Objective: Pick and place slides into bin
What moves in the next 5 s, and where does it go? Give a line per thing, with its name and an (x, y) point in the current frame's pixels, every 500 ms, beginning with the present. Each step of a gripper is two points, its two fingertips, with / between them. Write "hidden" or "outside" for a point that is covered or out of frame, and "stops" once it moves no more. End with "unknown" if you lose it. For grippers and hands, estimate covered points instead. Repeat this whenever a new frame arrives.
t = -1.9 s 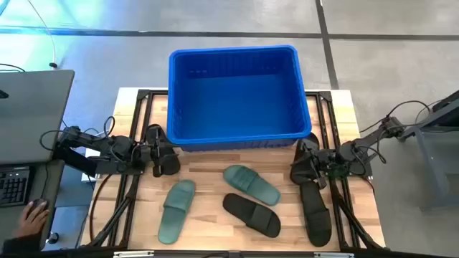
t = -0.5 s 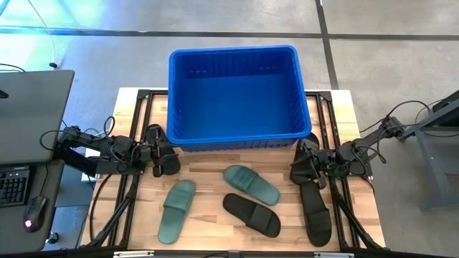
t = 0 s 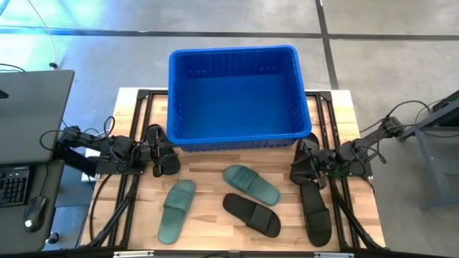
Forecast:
robot's left gripper: (180, 148)/(180, 155) (179, 148)/(179, 155) (153, 151)/(151, 159) (163, 157)/(161, 165) (198, 164)/(195, 172) (207, 164)/(204, 172) stops
robot's right gripper: (293, 174)/(290, 166) (293, 174)/(290, 166) (293, 174)/(290, 167) (294, 174)/(291, 166) (297, 154)/(295, 147) (291, 165)/(289, 160) (300, 180)/(295, 173) (283, 204)/(284, 197) (309, 174)/(313, 169) (313, 162)/(316, 158) (315, 164)/(318, 159)

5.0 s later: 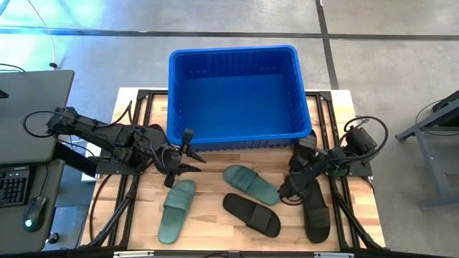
black slide sandal: (304, 154) (304, 154) (304, 154) (304, 154) (305, 151) (304, 153) (302, 161) (284, 174) (268, 176) (261, 173) (246, 183)
black slide sandal: (315, 211) (315, 211) (315, 211) (316, 212) (316, 213) (316, 214) (316, 218) (312, 221) (304, 224) (297, 225) (297, 225)
robot's right gripper: (315, 164)/(318, 159) (300, 182)/(303, 177) (303, 189)/(306, 184) (301, 179)/(304, 174) (297, 179)/(300, 174) (296, 174)/(298, 170) (297, 182)/(297, 182) (282, 203)/(282, 203) (273, 201)/(273, 201) (263, 198)/(263, 198) (263, 219)/(263, 219)

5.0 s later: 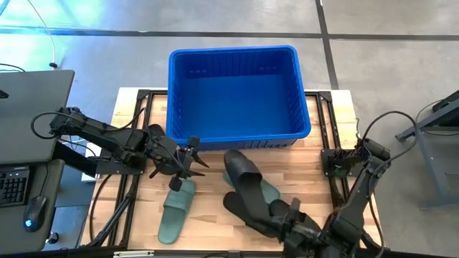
black slide sandal: (246, 183) (273, 122) (262, 104) (266, 96) (270, 97) (270, 102) stops
robot's right gripper: (263, 219)/(263, 219) (265, 150)/(265, 150) (260, 109)/(260, 109) (256, 102)/(256, 102) (265, 103)/(265, 102) (272, 109)/(273, 100) (260, 116)/(261, 108) (264, 177)/(261, 168) (257, 188)/(252, 179) (272, 209)/(267, 201) (273, 210)/(268, 200)

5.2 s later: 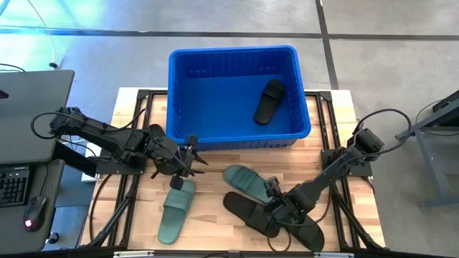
black slide sandal: (297, 225) (297, 225) (297, 225) (290, 225) (273, 211) (255, 183) (248, 170) (246, 168) (244, 165) stops
black slide sandal: (252, 215) (252, 215) (252, 214) (245, 213) (239, 209) (232, 204) stops
robot's left gripper: (208, 165)/(206, 172) (208, 165)/(205, 172) (208, 165)/(205, 172) (208, 165)/(205, 172) (209, 165)/(207, 172) (220, 172)/(217, 179) (230, 164)/(228, 172) (230, 159)/(230, 167) (230, 158)/(229, 165) (230, 154)/(229, 161) (229, 154)/(229, 161)
robot's right gripper: (273, 208)/(268, 198) (275, 209)/(269, 200) (274, 210)/(272, 207) (267, 203)/(267, 203) (268, 186)/(268, 186) (259, 162)/(259, 162) (254, 149)/(254, 149) (252, 147)/(252, 147) stops

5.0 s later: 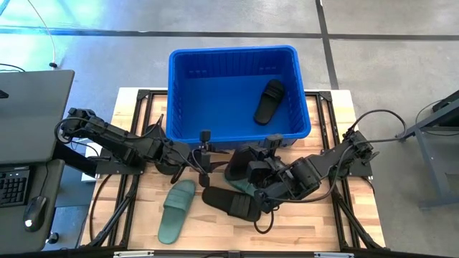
black slide sandal: (243, 165) (243, 165) (243, 165) (242, 166) (238, 165) (234, 160) (234, 160) (226, 157) (227, 134) (238, 122) (240, 119)
robot's left gripper: (229, 154)/(229, 161) (230, 155)/(230, 162) (232, 160)/(231, 167) (232, 158)/(231, 168) (234, 152)/(234, 168) (235, 148)/(237, 157) (235, 154)/(235, 159) (230, 155)/(229, 159) (225, 124)/(224, 128) (229, 114)/(228, 118) (228, 112)/(227, 116)
robot's right gripper: (250, 148)/(250, 148) (250, 148)/(250, 148) (250, 150)/(250, 150) (250, 150)/(250, 150) (245, 148)/(245, 148) (242, 148)/(242, 148) (243, 157)/(244, 150) (256, 169)/(258, 159) (250, 153)/(252, 145) (243, 133)/(245, 125) (231, 129)/(231, 122)

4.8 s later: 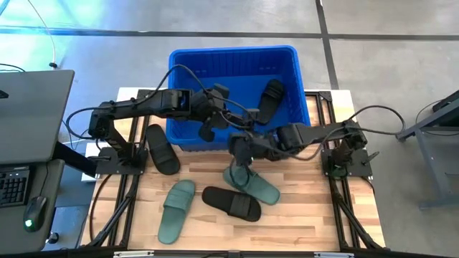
black slide sandal: (240, 119) (240, 119) (240, 120) (240, 119) (240, 118) (239, 116) (237, 112) (224, 105) (213, 102) (212, 104) (209, 106)
robot's left gripper: (229, 113)/(228, 116) (223, 114)/(222, 117) (226, 113)/(224, 116) (225, 112)/(223, 116) (225, 112)/(224, 116) (227, 113)/(226, 116) (226, 100)/(223, 112) (217, 96)/(216, 107) (200, 104)/(198, 113) (195, 105)/(194, 113) (193, 106)/(192, 114)
robot's right gripper: (230, 133)/(231, 126) (227, 128)/(227, 121) (232, 122)/(232, 115) (233, 121)/(233, 114) (241, 120)/(241, 110) (239, 116)/(240, 107) (251, 105)/(252, 103) (257, 94)/(259, 93) (247, 98)/(249, 97) (248, 94)/(250, 93) (241, 100)/(246, 96)

